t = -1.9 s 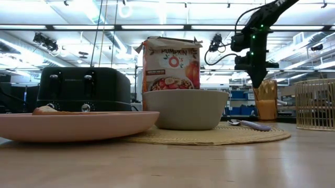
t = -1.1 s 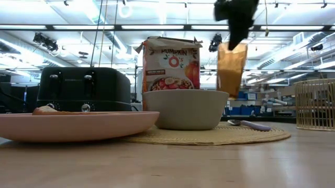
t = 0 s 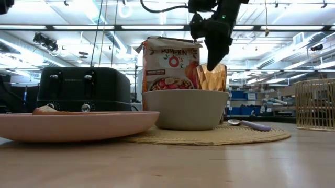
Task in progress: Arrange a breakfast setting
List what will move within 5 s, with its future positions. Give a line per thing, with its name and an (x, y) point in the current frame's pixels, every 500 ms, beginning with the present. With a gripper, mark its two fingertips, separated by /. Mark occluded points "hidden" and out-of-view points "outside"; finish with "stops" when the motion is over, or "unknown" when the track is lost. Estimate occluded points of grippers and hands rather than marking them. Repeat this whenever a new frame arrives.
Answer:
robot's right gripper: (209, 68)/(210, 69) (196, 43)/(199, 47) (186, 15)/(189, 21) (186, 8)/(189, 17) (191, 8)/(196, 20) (190, 8)/(194, 20) (190, 9)/(194, 20) (190, 9)/(194, 20) (190, 10)/(195, 21) stops

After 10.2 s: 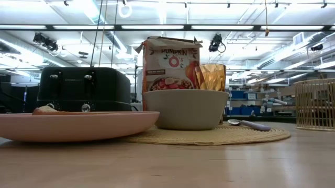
robot's right gripper: outside outside outside outside outside outside (238, 29)/(220, 24) outside outside outside outside

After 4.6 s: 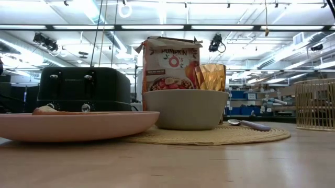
red apple: hidden hidden hidden hidden hidden hidden (131, 5) (132, 5) (133, 6) (138, 10) (137, 11)
robot's left gripper: outside outside outside outside outside outside (102, 0)/outside (94, 23)/(106, 6) (103, 27)/(116, 12) (101, 28)/(115, 12) (109, 28)/(124, 12)
robot's right gripper: outside outside outside outside outside outside outside outside/(128, 9) outside/(129, 10) (125, 6)/(136, 19) (122, 4)/(134, 17)

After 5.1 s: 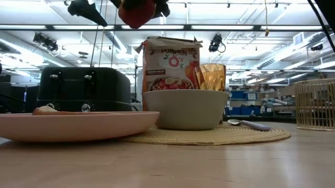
red apple: (137, 10) (137, 3) (139, 22) (139, 46) (135, 76) (133, 101) (136, 107) (136, 108) (129, 59) (122, 10) hidden
robot's left gripper: (109, 29)/(125, 13) (110, 29)/(125, 13) (87, 24)/(100, 7) (87, 21)/(98, 4) (85, 22)/(95, 6) (84, 23)/(94, 7) (84, 23)/(94, 7) (84, 23)/(94, 7) (84, 23)/(94, 7) (78, 4)/outside outside
robot's right gripper: (122, 3)/(134, 17) outside/(130, 9) (121, 20)/(135, 32) (115, 45)/(137, 56) (111, 86)/(134, 90) (120, 102)/(141, 103) (122, 112)/(143, 111) (118, 113)/(140, 113) (115, 106)/(135, 106) (108, 25)/(125, 34) outside

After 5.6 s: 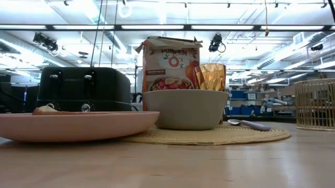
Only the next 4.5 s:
red apple: hidden hidden hidden hidden hidden (139, 38) (152, 62) (155, 91) (153, 103) (152, 105)
robot's left gripper: outside outside outside outside outside (133, 15)/outside (152, 62)/(164, 53) (157, 87)/(172, 84) (151, 101)/(168, 99) (149, 105)/(167, 104)

